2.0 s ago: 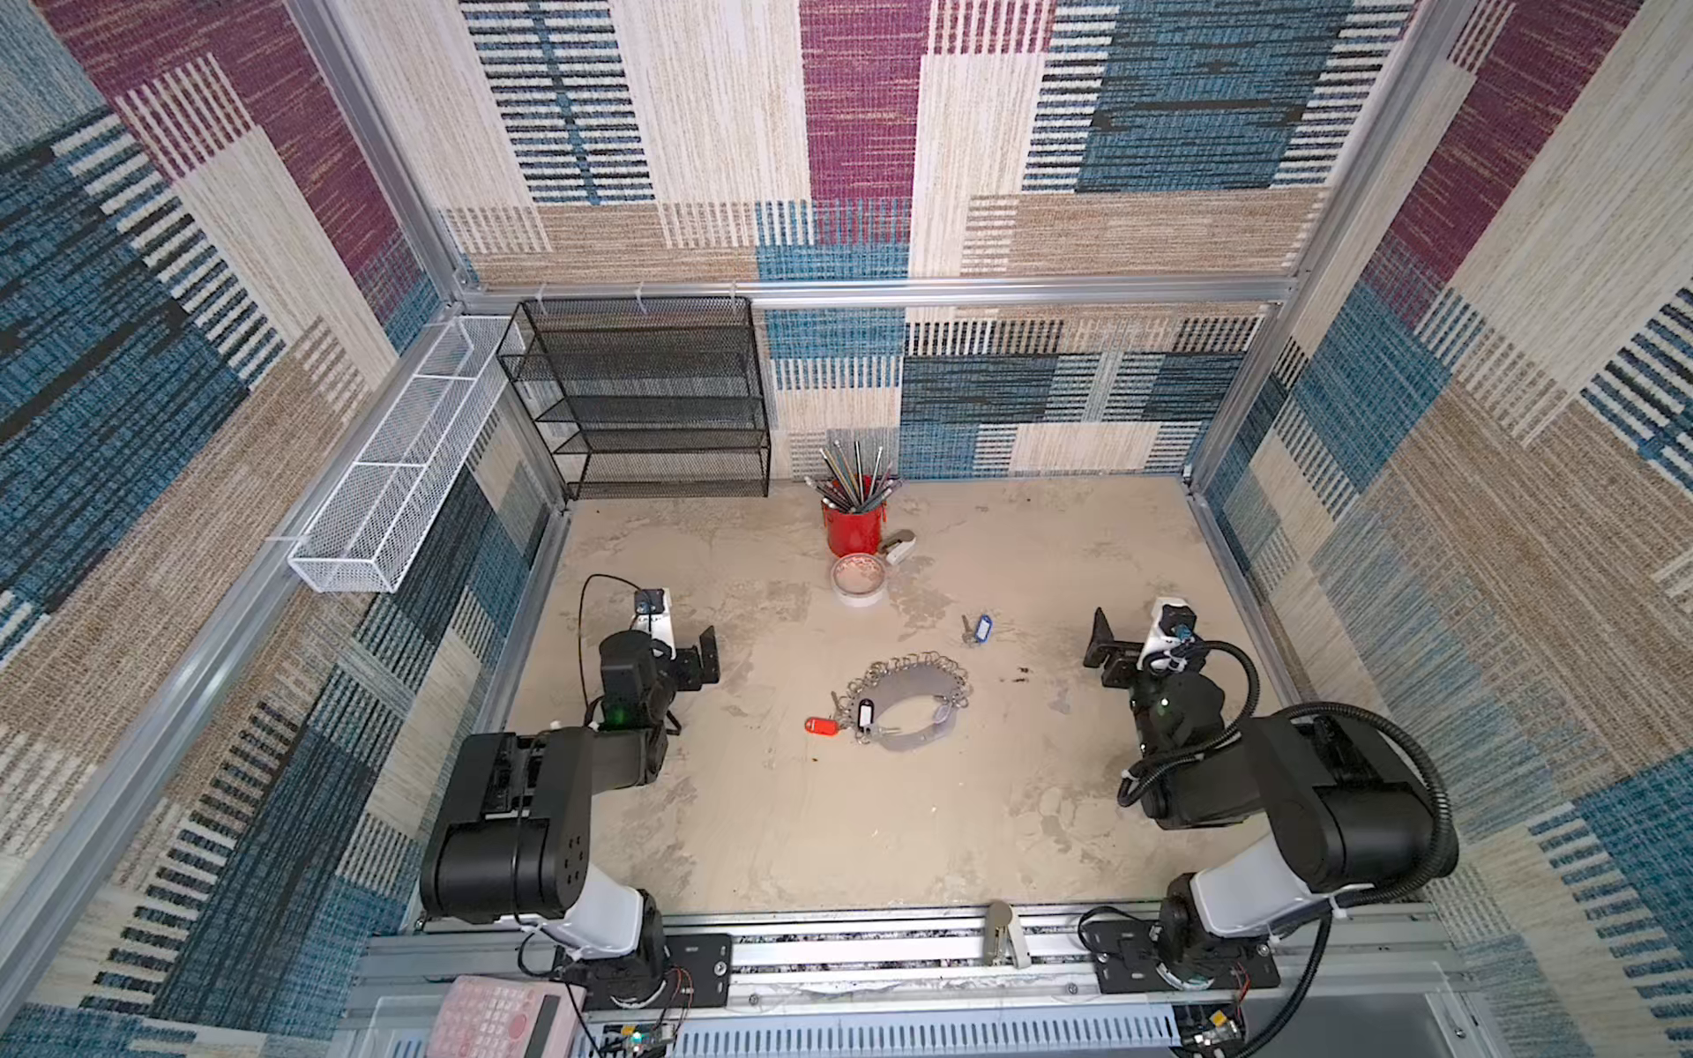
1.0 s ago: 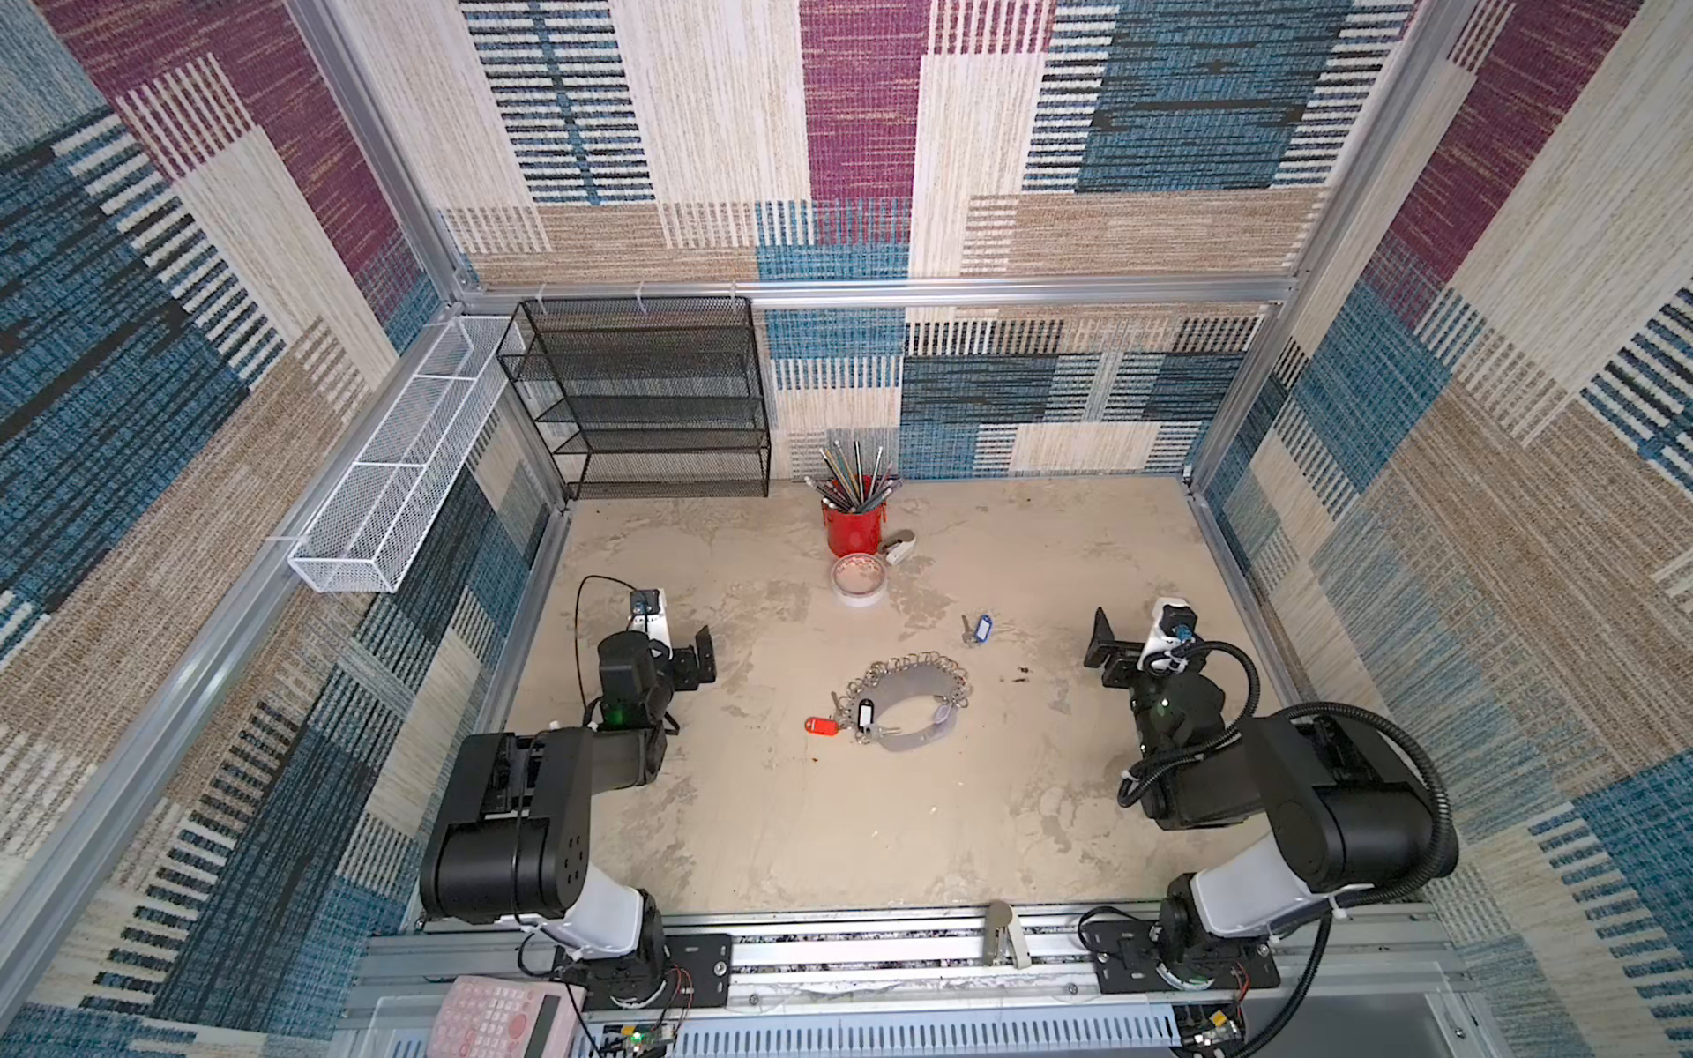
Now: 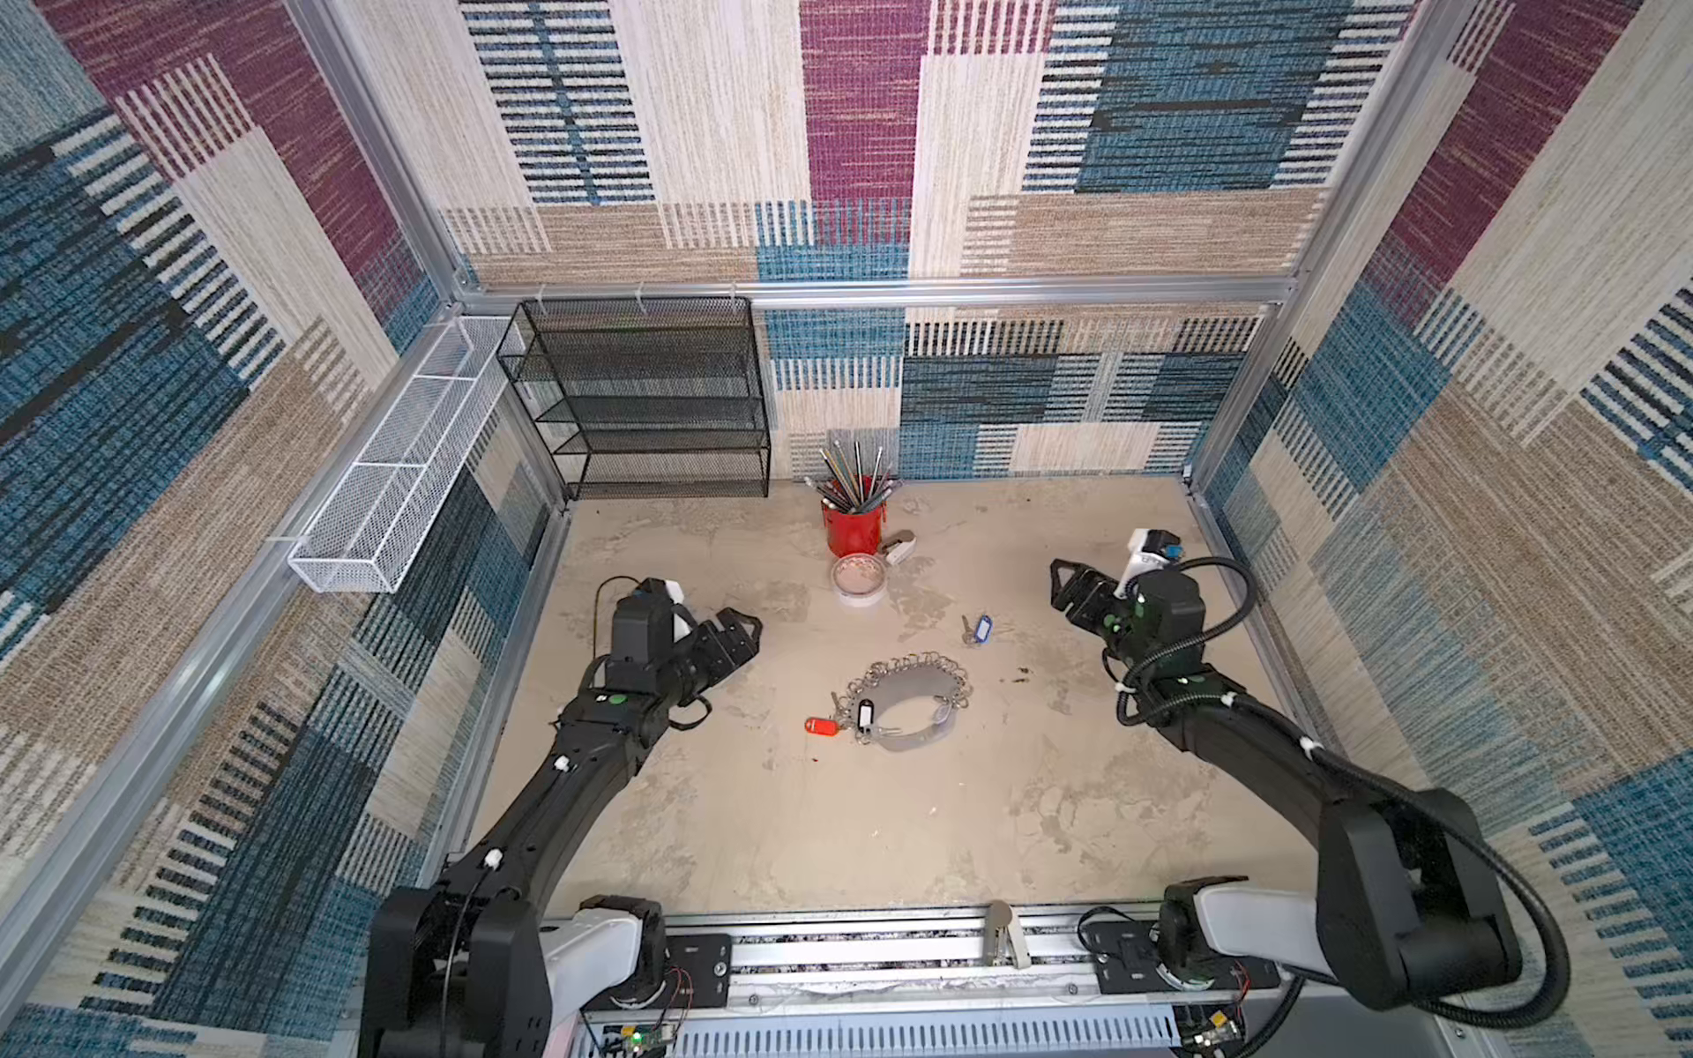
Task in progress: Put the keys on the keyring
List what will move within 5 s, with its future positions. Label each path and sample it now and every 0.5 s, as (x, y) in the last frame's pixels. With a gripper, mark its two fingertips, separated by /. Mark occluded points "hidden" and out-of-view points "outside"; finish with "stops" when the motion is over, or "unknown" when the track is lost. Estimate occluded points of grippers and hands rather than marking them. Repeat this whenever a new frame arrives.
metal keyring with tagged keys: (902, 701) (902, 701) (902, 701) (902, 701) (894, 709) (894, 709) (923, 714) (933, 720) stops
left gripper: (759, 622)/(749, 624) (841, 666)/(839, 673) (855, 674)/(855, 682) (843, 689)/(843, 697) (836, 698)/(836, 706) (831, 704)/(831, 712) (841, 698)/(841, 706) (851, 696)/(849, 706) (832, 692)/(831, 701) stops
right gripper: (1053, 566)/(1061, 561) (960, 623)/(962, 616) (929, 645)/(929, 637) (883, 663)/(885, 655) (846, 688)/(846, 680) (860, 677)/(862, 669) (905, 690)/(907, 682) (899, 663)/(901, 655) (881, 673)/(884, 665) (876, 686)/(879, 678) (882, 695)/(884, 687)

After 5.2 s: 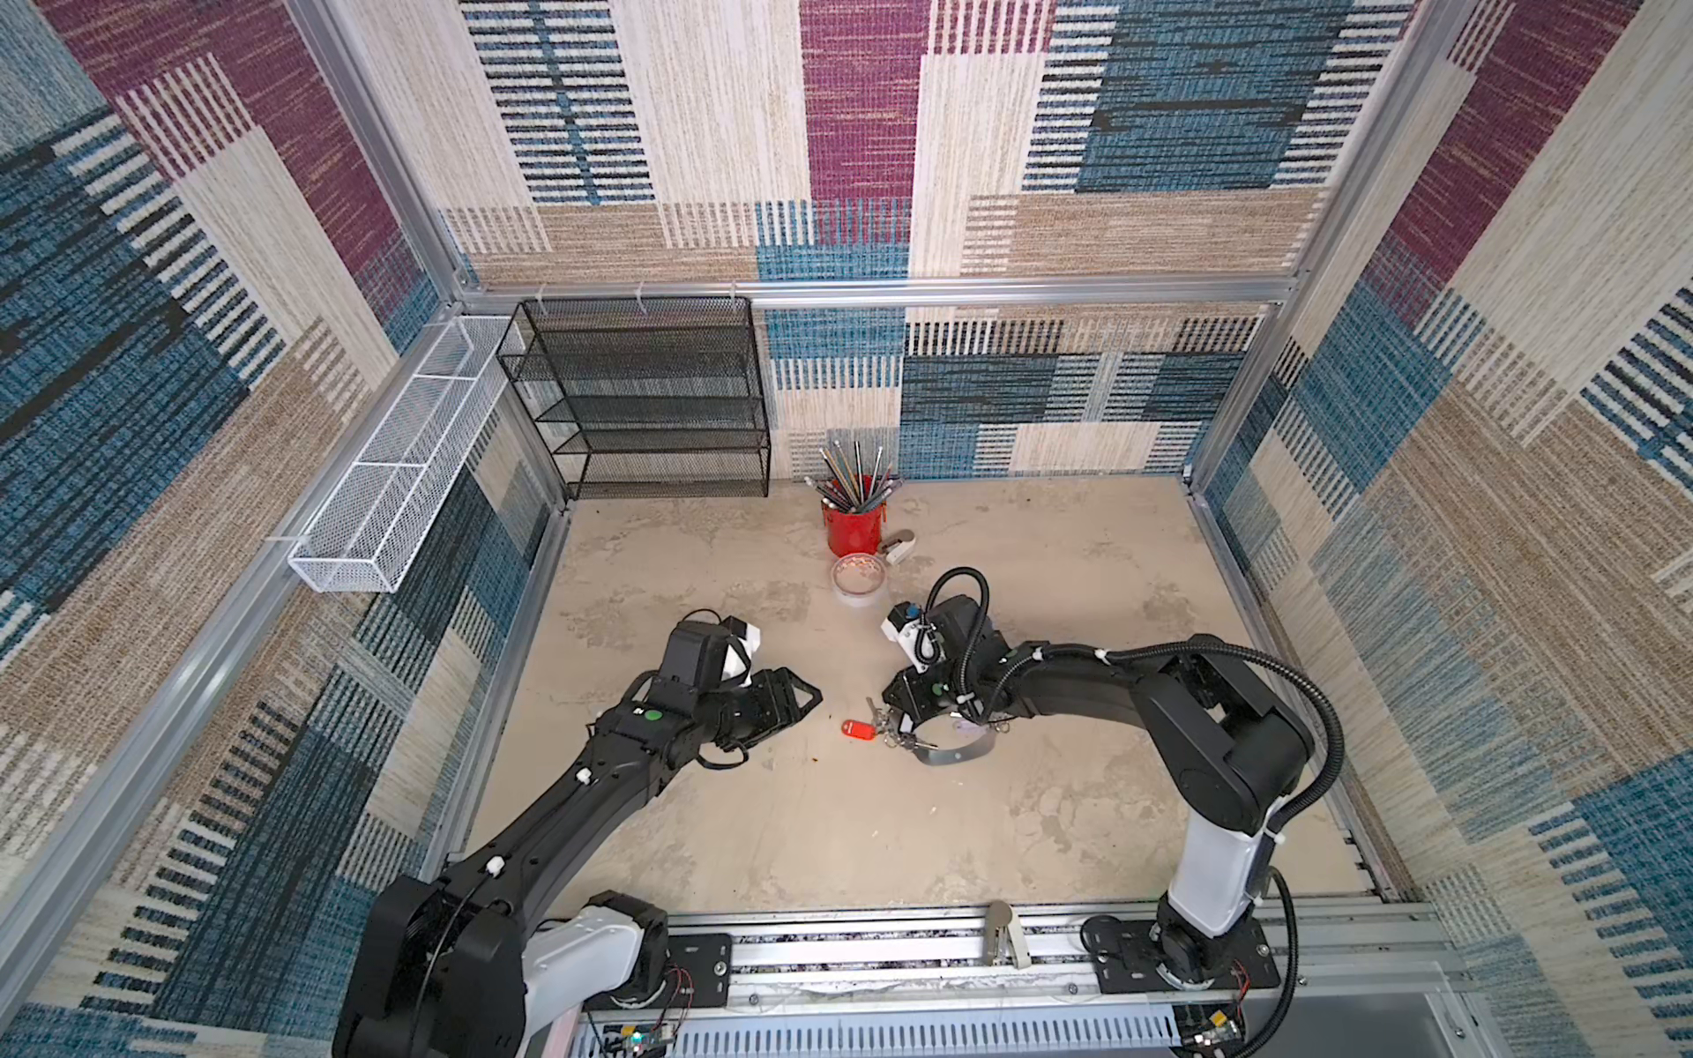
metal keyring with tagged keys: (936, 722) (927, 719) (897, 698) (864, 700) (864, 696) (892, 699) (899, 701) (880, 694) stops
left gripper: (820, 690)/(820, 698) (821, 682)/(821, 690) (828, 640)/(828, 648) (846, 614)/(846, 622) (878, 635)/(878, 643) stops
right gripper: (884, 698)/(886, 690) (883, 686)/(885, 678) (881, 656)/(881, 648) (876, 648)/(876, 640) (877, 645)/(877, 637) (887, 645)/(887, 637) (891, 640)/(891, 632) (889, 636)/(889, 628) (893, 629)/(893, 618) (918, 629)/(915, 598) (898, 645)/(896, 615)

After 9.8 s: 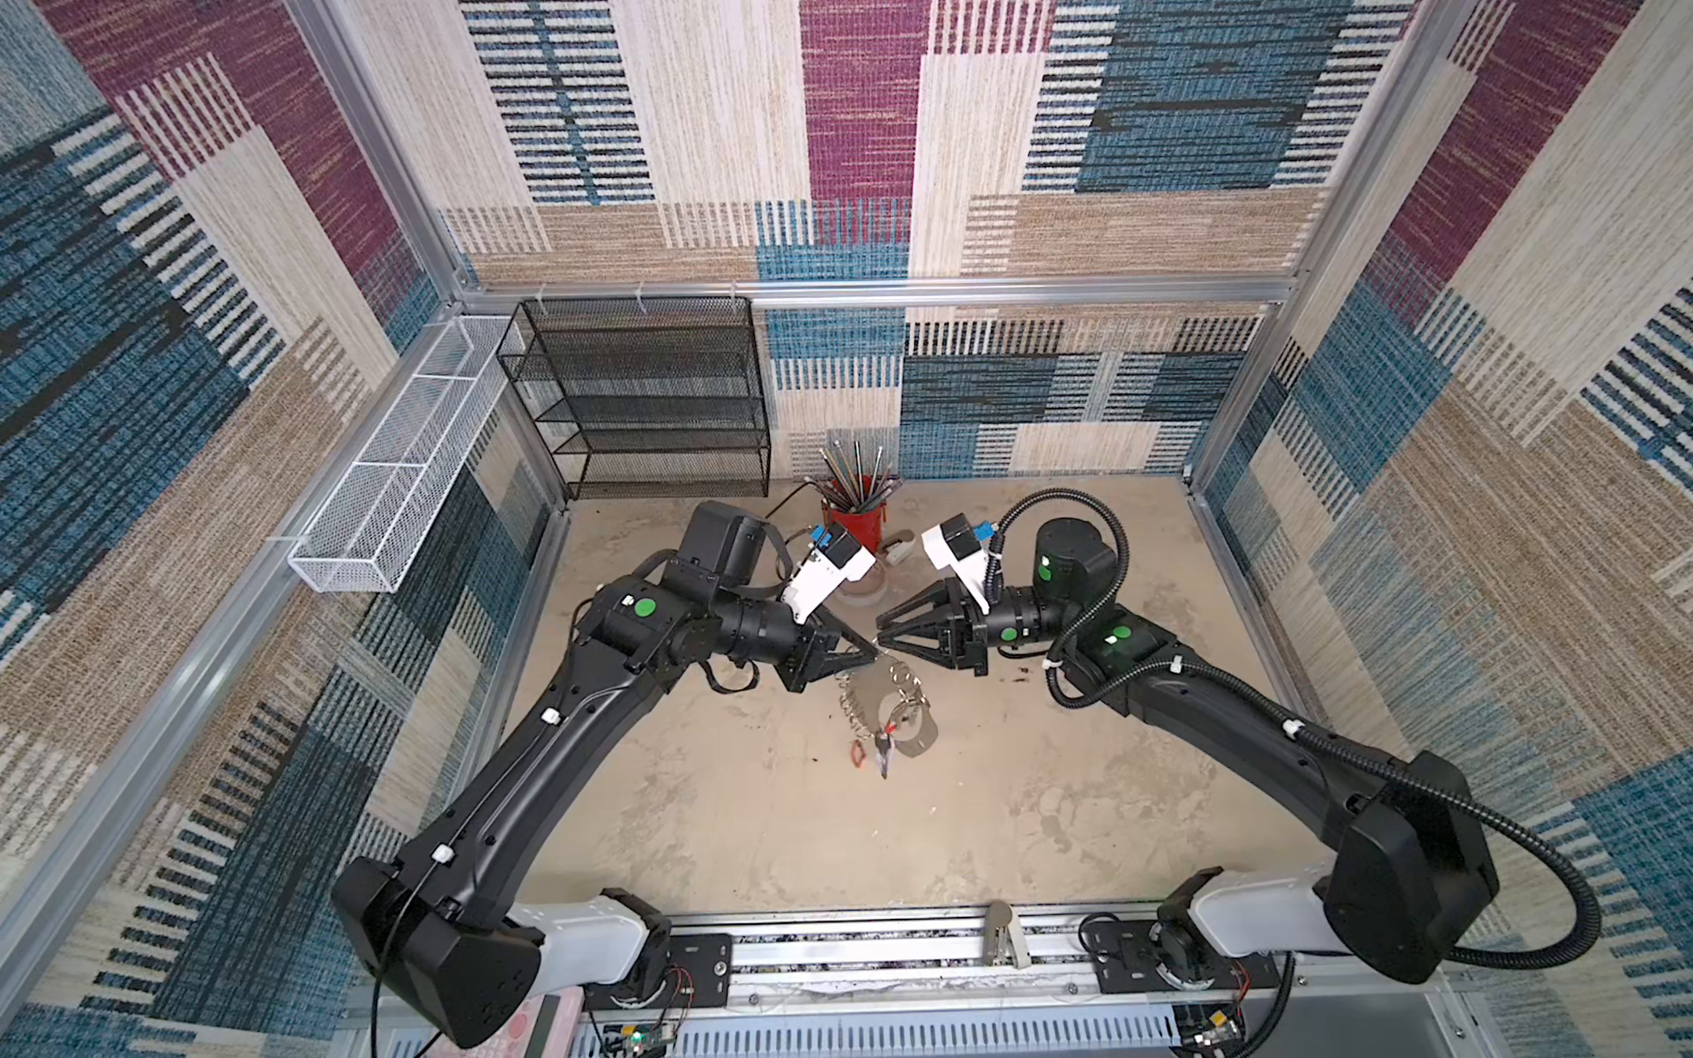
metal keyring with tagged keys: (886, 709) (889, 696) (873, 690) (894, 696) (897, 701) (893, 696) (889, 691) (883, 684) (877, 676) (878, 690) (887, 701)

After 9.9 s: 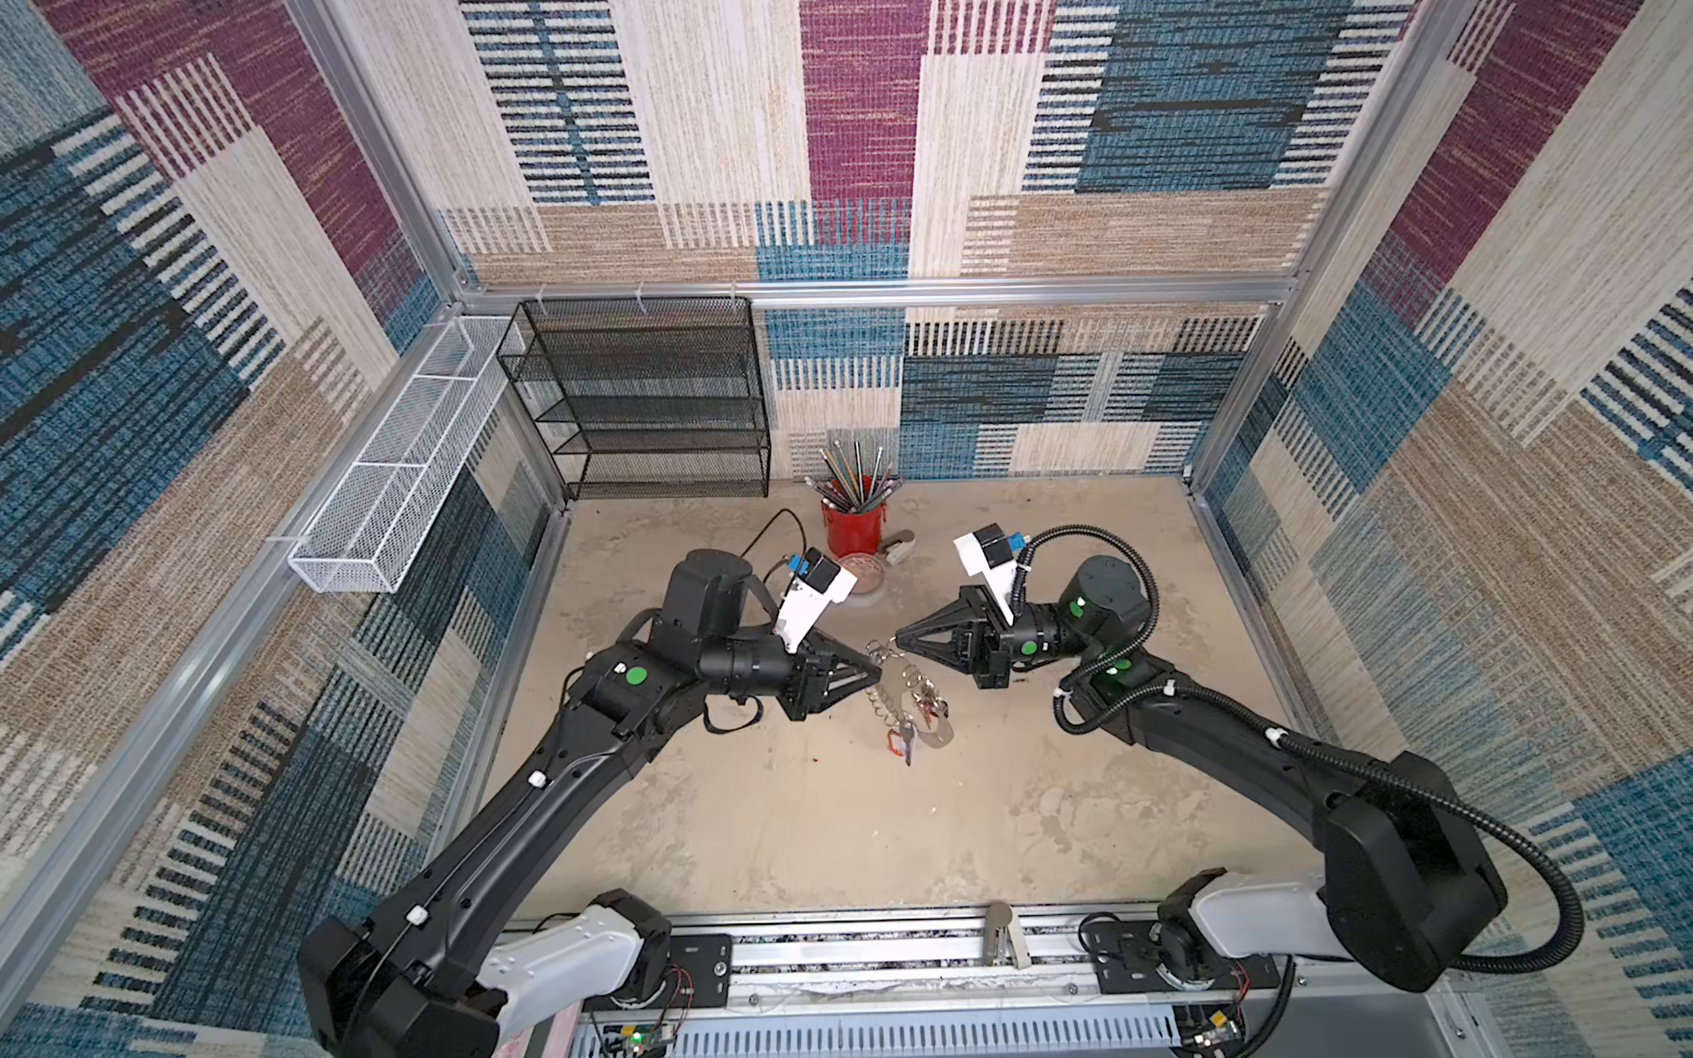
left gripper: (881, 669)/(881, 680) (894, 659)/(894, 669) (902, 648)/(902, 656) (900, 650)/(900, 658) (899, 651)/(899, 659) (903, 645)/(903, 653) (904, 644)/(904, 652) (900, 638)/(900, 646) (894, 650)/(894, 658) stops

